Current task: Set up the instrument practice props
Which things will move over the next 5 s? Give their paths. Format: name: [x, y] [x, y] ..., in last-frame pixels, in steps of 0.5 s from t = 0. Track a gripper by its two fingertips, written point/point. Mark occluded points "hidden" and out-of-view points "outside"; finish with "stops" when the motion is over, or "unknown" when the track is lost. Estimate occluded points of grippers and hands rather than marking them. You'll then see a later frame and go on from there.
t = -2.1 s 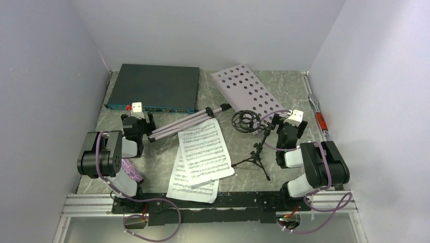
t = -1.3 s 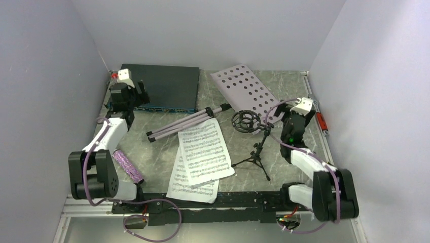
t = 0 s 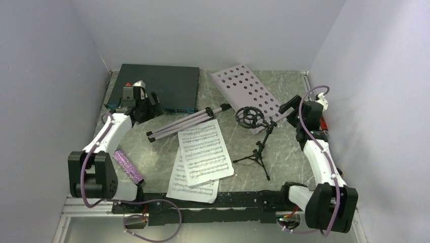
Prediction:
robot's left gripper: [150, 118]/[165, 111] [178, 114]/[195, 116] [185, 120]/[199, 124] [186, 122]/[200, 126] [185, 121]/[199, 126] [185, 120]/[199, 125] [184, 116]/[198, 123] [186, 118]/[197, 124] [190, 118]/[196, 122] [195, 121]/[196, 122] [195, 121]/[196, 122]
robot's right gripper: [282, 106]/[295, 119] [271, 122]/[280, 135] [268, 126]/[273, 138] [267, 124]/[268, 134] [263, 120]/[263, 126] [263, 119]/[263, 122] [264, 115]/[264, 118] [265, 108]/[266, 110] [265, 101]/[265, 103] [264, 107]/[265, 110] [260, 105]/[260, 107]

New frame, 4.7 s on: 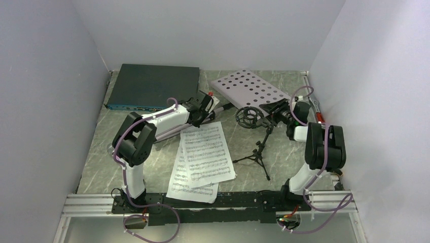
pink perforated music stand: [236, 99] [236, 99] [239, 93] [237, 81] [226, 65] [211, 53] [200, 50] [193, 48] [187, 48] [182, 48] [178, 48]
robot's left gripper: [195, 121]/[196, 122] [195, 121]/[196, 122] [193, 117]/[204, 123] [196, 108]/[208, 113] [187, 99]/[200, 105] [170, 96]/[184, 101] [164, 103]/[177, 107] [164, 110]/[176, 113] [171, 109]/[180, 113] [176, 109]/[178, 110] [176, 109]/[176, 109]
robot's right gripper: [260, 105]/[261, 111] [260, 105]/[260, 105] [261, 103]/[261, 104] [259, 85]/[259, 85] [252, 70]/[252, 71] [237, 61]/[237, 61] [231, 56]/[231, 56] [228, 50]/[228, 50] [227, 51]/[227, 51] [225, 51]/[225, 51] [224, 51]/[224, 51]

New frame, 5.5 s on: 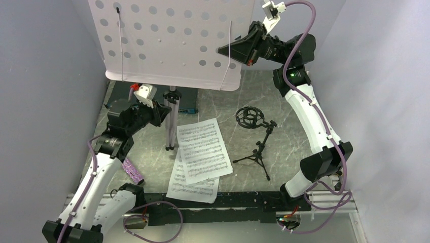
pink perforated music stand: [173, 48] [181, 44] [188, 45] [182, 44] [177, 42] [177, 42] [179, 43] stops
robot's left gripper: [168, 106]/[169, 107] [180, 94]/[181, 94] [185, 92]/[186, 93] [184, 92]/[185, 93] [183, 93]/[183, 93] [184, 93]/[185, 93] [182, 94]/[190, 97] [182, 99]/[191, 104] [174, 104]/[183, 109] [183, 103]/[189, 108] [187, 103]/[187, 104]
robot's right gripper: [219, 49]/[219, 49] [221, 46]/[221, 46] [224, 50]/[225, 50] [227, 57]/[228, 53] [225, 60]/[227, 54] [216, 61]/[216, 60] [218, 61]/[218, 61] [219, 65]/[219, 64] [220, 66]/[220, 66] stops

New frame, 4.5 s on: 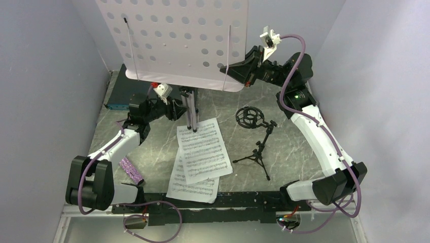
robot's left gripper: [183, 102]/[189, 107] [187, 104]/[187, 104] [183, 107]/[184, 107] [180, 110]/[180, 110] [176, 106]/[176, 106] [172, 110]/[172, 110] [172, 107]/[172, 107] [179, 102]/[179, 102] [182, 103]/[182, 104] [174, 95]/[186, 102] [174, 91]/[186, 101]

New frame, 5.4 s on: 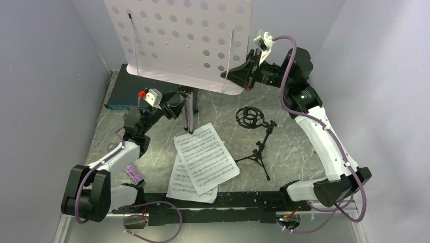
pink perforated music stand: [183, 46] [186, 50] [189, 54] [186, 53] [179, 49] [173, 46] stops
robot's left gripper: [176, 92]/[186, 99] [186, 102]/[186, 102] stops
robot's right gripper: [221, 73]/[222, 73] [222, 74]/[222, 73] [224, 75]/[231, 59] [229, 76]/[243, 59] [231, 78]/[241, 67] [231, 89]/[246, 73] [226, 105]/[237, 89] [205, 107]/[215, 90] [194, 93]/[208, 79] [204, 92]/[223, 81] [212, 99]/[231, 87]

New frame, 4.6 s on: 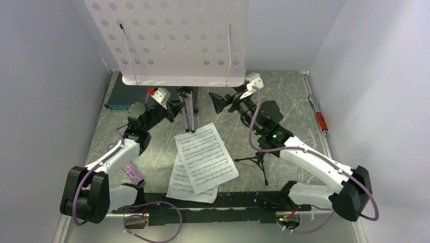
robot's right gripper: [209, 92]/[229, 82] [207, 102]/[225, 89] [189, 115]/[205, 101] [180, 100]/[197, 89] [175, 94]/[191, 87] [171, 85]/[189, 78] [183, 81]/[185, 80] [180, 78]/[183, 77] [180, 78]/[183, 77] [185, 72]/[188, 71] [186, 74]/[189, 72]

